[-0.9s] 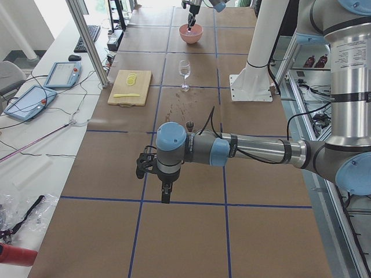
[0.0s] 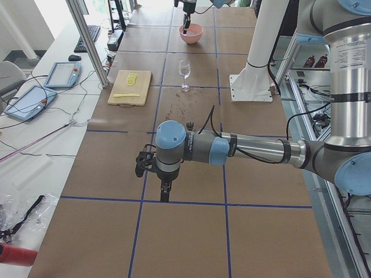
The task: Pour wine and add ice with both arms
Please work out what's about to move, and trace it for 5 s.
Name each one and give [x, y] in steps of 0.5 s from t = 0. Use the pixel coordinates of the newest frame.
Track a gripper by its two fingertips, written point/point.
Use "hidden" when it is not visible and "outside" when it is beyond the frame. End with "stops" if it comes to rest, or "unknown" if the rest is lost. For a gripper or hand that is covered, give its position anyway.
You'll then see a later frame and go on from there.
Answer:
clear ice cube: [184, 33] [185, 43] [186, 53] [186, 62] [185, 68] [185, 72] stops
robot's left gripper: [165, 199]/[168, 179] [164, 198]/[167, 178] [162, 198]/[165, 177] [161, 197]/[164, 177] [161, 197]/[164, 177] [161, 197]/[164, 177] [162, 199]/[165, 178] [163, 199]/[168, 179] [173, 206]/[182, 186] [180, 207]/[187, 186] [178, 203]/[185, 183]
robot's right gripper: [184, 34]/[184, 33] [184, 49]/[184, 47] [186, 60]/[186, 57] [185, 62]/[185, 59] [186, 63]/[186, 56] [186, 63]/[186, 55] [180, 49]/[179, 42] [174, 30]/[171, 23] [173, 16]/[169, 10] [182, 7]/[179, 2] [191, 1]/outside

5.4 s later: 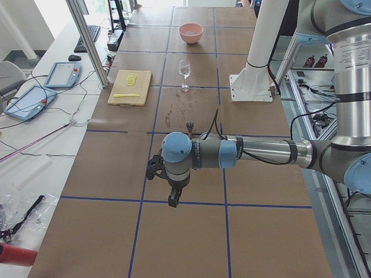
robot's right gripper: outside [193, 1]/outside [190, 6]/[190, 1] stops

